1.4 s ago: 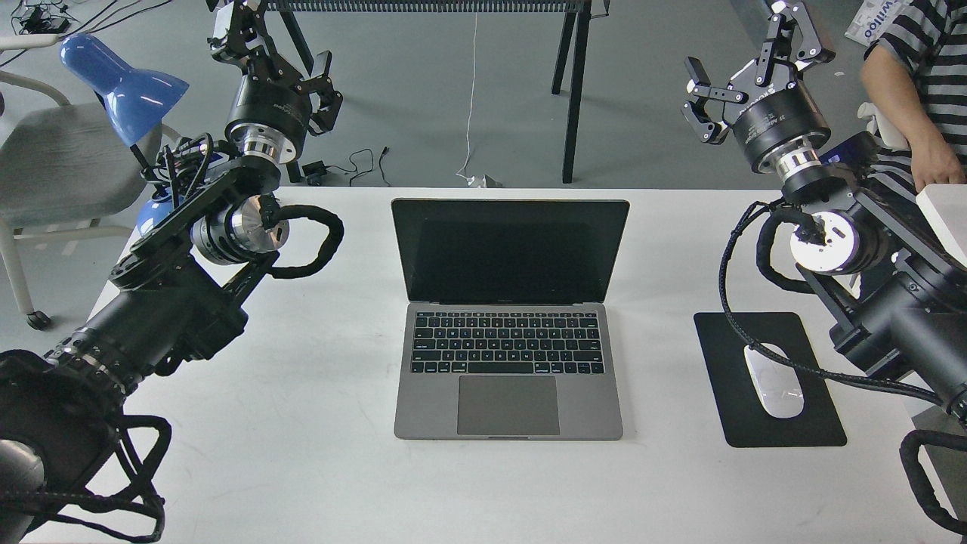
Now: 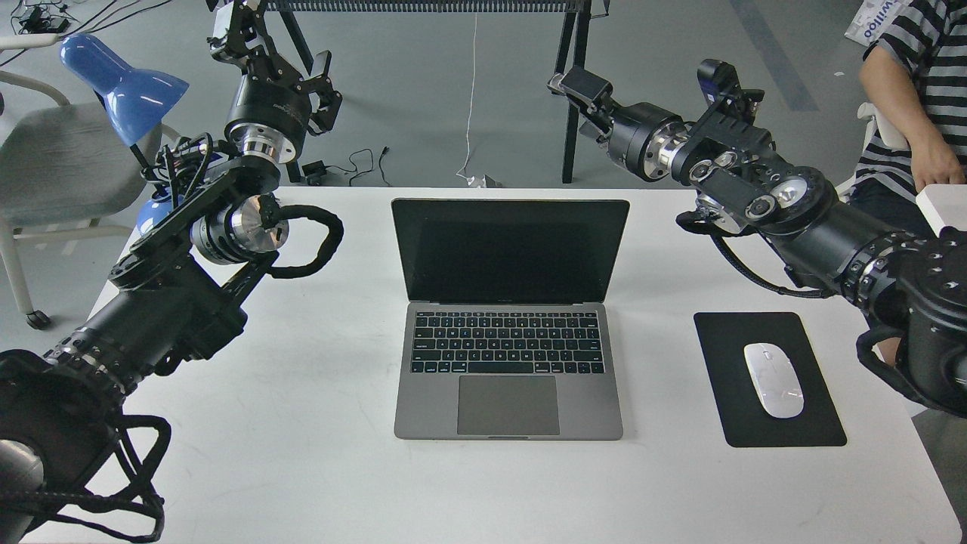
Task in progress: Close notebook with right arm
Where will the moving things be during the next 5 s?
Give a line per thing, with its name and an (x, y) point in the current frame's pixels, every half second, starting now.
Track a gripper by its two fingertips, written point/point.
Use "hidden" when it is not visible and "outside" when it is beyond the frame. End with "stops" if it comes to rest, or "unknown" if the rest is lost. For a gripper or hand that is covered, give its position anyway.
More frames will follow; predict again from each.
grey laptop: (509, 317) (509, 317) (509, 327) (509, 334) (509, 356) (508, 366) stops
robot's right gripper: (554, 80)/(583, 123) (519, 133)/(556, 165) (471, 172)/(509, 204) (508, 182)/(546, 212) (500, 231)/(537, 260) (514, 314)/(554, 339) (524, 375)/(567, 392) (533, 395)/(578, 409) (532, 378)/(576, 388) (544, 59)/(562, 110) outside/(626, 53)

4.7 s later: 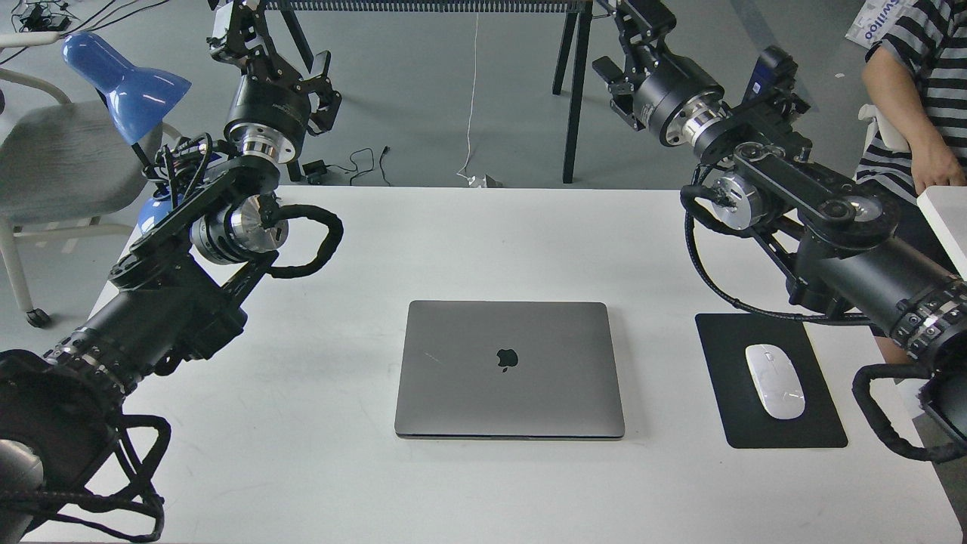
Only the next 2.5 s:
robot's right gripper: outside/(596, 57) (666, 2)/(618, 66) (702, 17)/(644, 74) (683, 11)/(630, 71) outside/(617, 54) outside/(631, 46)

